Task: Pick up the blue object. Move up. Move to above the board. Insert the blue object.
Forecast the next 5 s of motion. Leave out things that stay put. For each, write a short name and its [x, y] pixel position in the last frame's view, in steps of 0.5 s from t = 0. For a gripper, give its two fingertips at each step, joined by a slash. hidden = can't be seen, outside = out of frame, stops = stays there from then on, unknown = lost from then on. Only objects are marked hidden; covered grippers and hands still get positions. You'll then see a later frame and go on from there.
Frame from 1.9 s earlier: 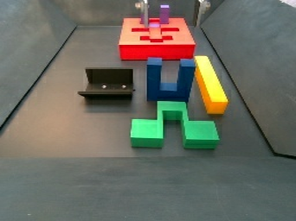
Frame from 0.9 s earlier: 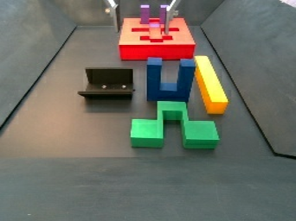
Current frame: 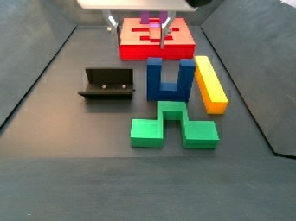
blue U-shaped block: [170, 80] [170, 80] [170, 80] [170, 80] [170, 80] [170, 80] [169, 81] [168, 81] [168, 80] [169, 75] [172, 44]
gripper: [119, 44]/[159, 46] [121, 54]/[159, 55] [129, 62]/[168, 62] [131, 67]/[168, 67] [132, 71]/[168, 71] [132, 71]/[169, 71] [132, 71]/[169, 71] [142, 72]/[159, 72] [142, 72]/[158, 71] [141, 72]/[158, 72] [140, 55]/[157, 55]

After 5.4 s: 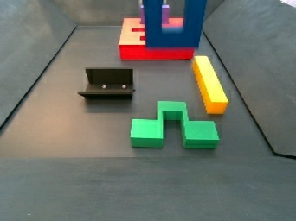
blue U-shaped block: [174, 19] [177, 2] hidden hidden hidden hidden hidden [138, 6] [139, 12] [141, 18] [148, 15]
gripper: [140, 4]/[161, 4] outside outside outside outside outside outside outside [119, 6]/[133, 7] [121, 6]/[134, 8] outside

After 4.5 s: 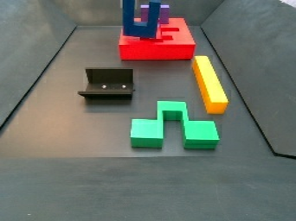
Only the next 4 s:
blue U-shaped block: [141, 18] [148, 15] [155, 13] [158, 14] [158, 16] [158, 18] [157, 20] [157, 28] [156, 34]
gripper: [121, 6]/[134, 8] outside [134, 3]/[147, 5] [140, 4]/[152, 5] [139, 3]/[151, 4] [135, 4]/[148, 6] [138, 9]/[151, 11] [140, 17]/[152, 17] [138, 28]/[149, 28]

